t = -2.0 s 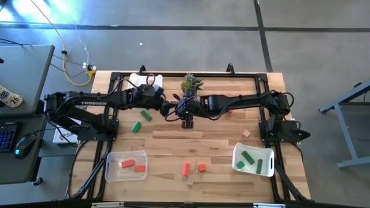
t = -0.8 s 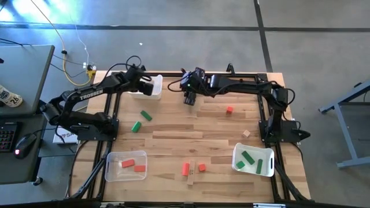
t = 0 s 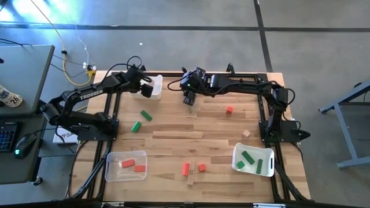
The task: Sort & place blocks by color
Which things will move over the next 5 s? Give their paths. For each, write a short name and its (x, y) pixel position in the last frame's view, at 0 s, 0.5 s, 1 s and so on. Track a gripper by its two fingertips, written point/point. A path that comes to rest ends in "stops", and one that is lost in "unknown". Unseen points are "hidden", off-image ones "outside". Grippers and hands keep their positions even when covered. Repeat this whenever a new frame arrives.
robot's left gripper: (139, 86)/(147, 89) (142, 88)/(149, 91) (145, 89)/(151, 93) (141, 95)/(147, 101) (139, 112)/(144, 118) (137, 121)/(144, 125) (136, 122)/(144, 126) (136, 120)/(144, 124) (136, 120)/(144, 123) (136, 119)/(144, 123) (134, 123)/(142, 127)
robot's right gripper: (185, 90)/(188, 81) (184, 99)/(187, 90) (183, 104)/(188, 96) (181, 113)/(187, 106) (185, 120)/(191, 113) (188, 124)/(192, 115) (193, 127)/(195, 118) stops

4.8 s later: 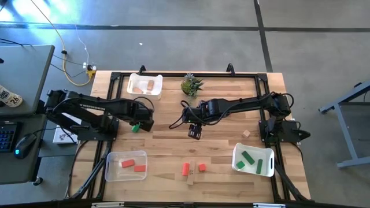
green cylinder block: (136, 127) (136, 127) hidden hidden (158, 128) (163, 127) (166, 124) (166, 122) (166, 122) hidden hidden
robot's left gripper: (135, 120)/(143, 124) (130, 126)/(138, 130) (131, 127)/(138, 131) (138, 129)/(140, 131) (157, 129)/(158, 132) (165, 129)/(165, 132) (168, 125)/(168, 129) (168, 124)/(168, 128) (168, 122)/(167, 130) stops
robot's right gripper: (192, 127)/(195, 118) (192, 127)/(195, 118) (190, 126)/(194, 118) (186, 126)/(190, 118) (174, 130)/(176, 122) (167, 130)/(168, 121) (165, 127)/(167, 119) (165, 124)/(166, 121) (170, 124)/(172, 121) (194, 139)/(196, 135) (218, 154)/(220, 151)

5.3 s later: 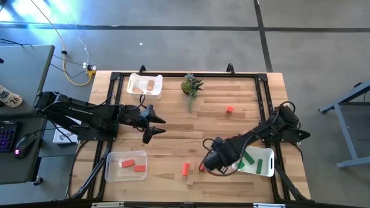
robot's left gripper: (166, 123)/(166, 131) (166, 123)/(166, 131) (166, 122)/(166, 129) (166, 122)/(166, 129) (166, 121)/(166, 129) (166, 118)/(167, 125) (165, 109)/(167, 116) stops
robot's right gripper: (230, 156)/(233, 153) (239, 160)/(242, 157) (248, 165)/(253, 161) (244, 158)/(251, 153) (234, 130)/(242, 126) (244, 127)/(252, 125) (245, 130)/(252, 127) (244, 132)/(251, 127) (243, 135)/(250, 130) (244, 135)/(249, 130) (242, 135)/(244, 133)

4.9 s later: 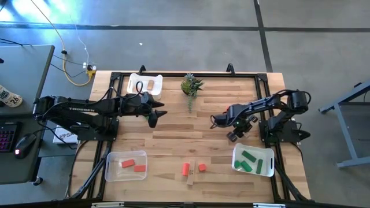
small wooden cube: (246, 133) hidden hidden (179, 118) (173, 116) (171, 114) hidden hidden hidden (158, 98) (152, 88)
robot's left gripper: (164, 105)/(167, 112) (165, 108)/(167, 115) (169, 111)/(169, 120) (170, 115)/(169, 125) (170, 114)/(170, 124) (170, 112)/(170, 122) (170, 110)/(170, 121) (170, 113)/(170, 120) (169, 111)/(169, 115) (159, 93)/(161, 97) (147, 85)/(150, 87)
robot's right gripper: (244, 135)/(247, 133) (220, 127)/(222, 125) (192, 123)/(194, 121) (178, 121)/(180, 120) (174, 118)/(175, 117) (171, 115)/(173, 115) (166, 115)/(167, 115) (166, 115)/(168, 115) (166, 110)/(169, 108) (169, 97)/(172, 95) (175, 94)/(179, 91)

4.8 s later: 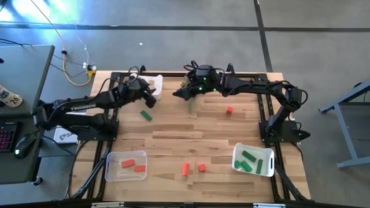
long green block: (146, 116) (146, 116) (146, 116) (146, 116) (146, 116) hidden hidden hidden hidden hidden (169, 120)
small wooden cube: (152, 88) hidden hidden hidden hidden hidden (140, 82) stops
robot's left gripper: (152, 86)/(155, 89) (144, 83)/(148, 86) (143, 82)/(149, 85) (148, 88)/(150, 94) (150, 103)/(149, 110) (151, 111)/(148, 117) (149, 113)/(145, 119) (147, 115)/(144, 120) (149, 115)/(148, 117) (160, 115)/(159, 117) (169, 117)/(168, 119)
robot's right gripper: (173, 95)/(177, 92) (176, 94)/(179, 91) (178, 96)/(181, 92) (181, 93)/(184, 89) (180, 93)/(184, 89) (181, 93)/(184, 89) (181, 93)/(184, 89) (181, 93)/(184, 89) (180, 94)/(184, 91) (176, 108)/(180, 106) (174, 117)/(179, 116)

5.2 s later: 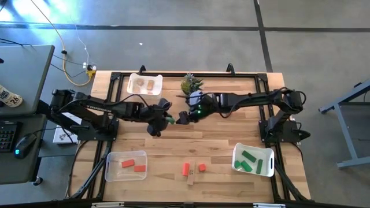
robot's left gripper: (171, 117)/(170, 119) (175, 122)/(174, 124) (175, 123)/(174, 124) (176, 122)/(175, 124) (177, 122)/(175, 125) (177, 119)/(175, 124) (175, 113)/(175, 120) (175, 113)/(175, 120) (174, 109)/(174, 115) (173, 104)/(174, 111) (175, 103)/(177, 110)
robot's right gripper: (176, 123)/(182, 122) (179, 130)/(185, 129) (174, 128)/(181, 128) (172, 126)/(178, 126) (174, 128)/(175, 128) (181, 135)/(182, 135) (193, 150)/(194, 149) (213, 148)/(214, 147) (239, 153)/(240, 152) (252, 162)/(253, 161) (252, 165)/(253, 165)

